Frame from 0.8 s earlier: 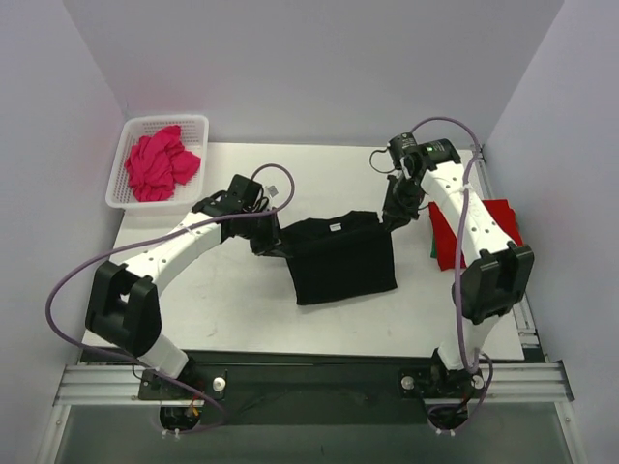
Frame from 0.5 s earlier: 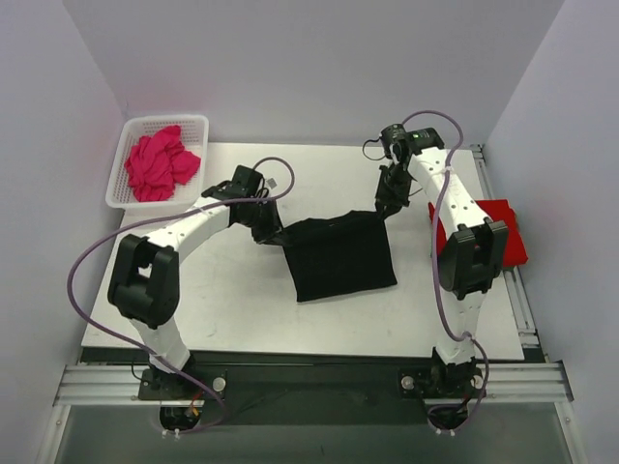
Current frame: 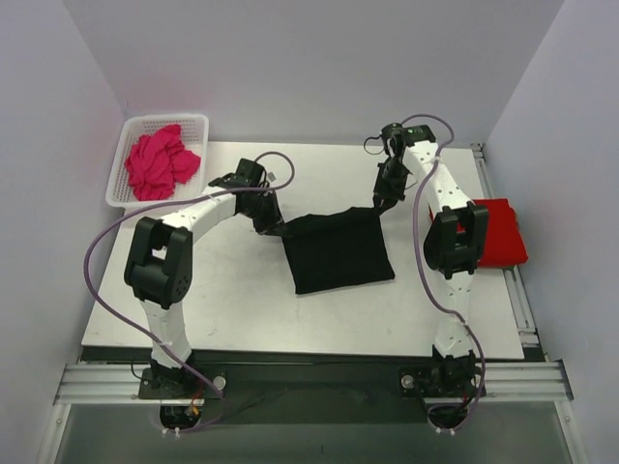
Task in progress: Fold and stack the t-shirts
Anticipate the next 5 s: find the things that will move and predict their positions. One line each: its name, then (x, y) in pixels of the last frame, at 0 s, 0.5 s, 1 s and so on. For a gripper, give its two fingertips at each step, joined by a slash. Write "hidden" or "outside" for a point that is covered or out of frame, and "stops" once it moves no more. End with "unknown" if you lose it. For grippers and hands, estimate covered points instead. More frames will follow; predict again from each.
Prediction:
black t-shirt: (338, 249) (338, 249) (338, 249) (338, 249) (338, 249) (338, 250) (339, 251) (343, 253) (369, 249) (411, 240) (446, 225)
robot's left gripper: (289, 235)/(289, 235) (272, 235)/(288, 227) (272, 241)/(292, 233) (281, 256)/(299, 250) (290, 257)/(293, 255) (292, 257)/(295, 256) (295, 256)/(297, 255) (300, 256)/(303, 255) (297, 261)/(308, 257) (288, 275)/(298, 272) (282, 286)/(292, 283)
robot's right gripper: (378, 213)/(378, 213) (367, 204)/(386, 211) (364, 215)/(387, 223) (373, 225)/(394, 234) (370, 228)/(389, 237) (365, 227)/(381, 236) (360, 232)/(371, 240) (361, 243)/(362, 244) (387, 232)/(389, 232) (432, 217)/(434, 217) (454, 208)/(456, 208)

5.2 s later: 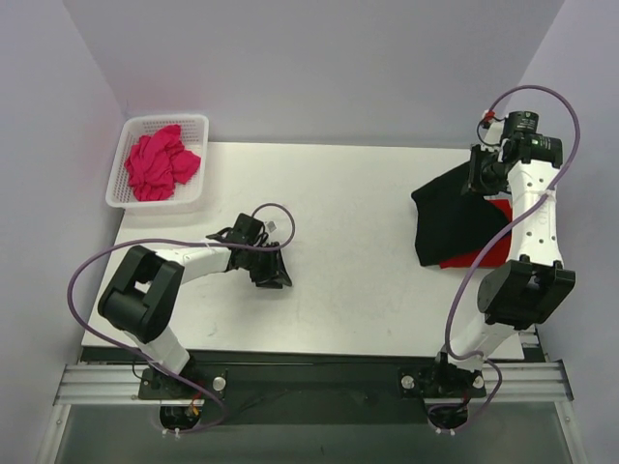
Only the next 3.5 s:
black t-shirt: (458, 217) (464, 215) (468, 215) (469, 217) (472, 221) (473, 227) stops
robot's left gripper: (281, 286)/(292, 283) (281, 286)/(292, 283) (281, 287)/(292, 284) (279, 286)/(290, 283) (278, 286)/(290, 282) (275, 284)/(288, 280) (268, 258)/(282, 254) (228, 243)/(252, 236)
robot's right gripper: (465, 194)/(467, 194) (484, 192)/(486, 192) (488, 197)/(490, 197) (496, 198)/(499, 198) (511, 199)/(513, 200) (502, 201)/(539, 210) (449, 190)/(488, 197) (389, 248)/(423, 252)

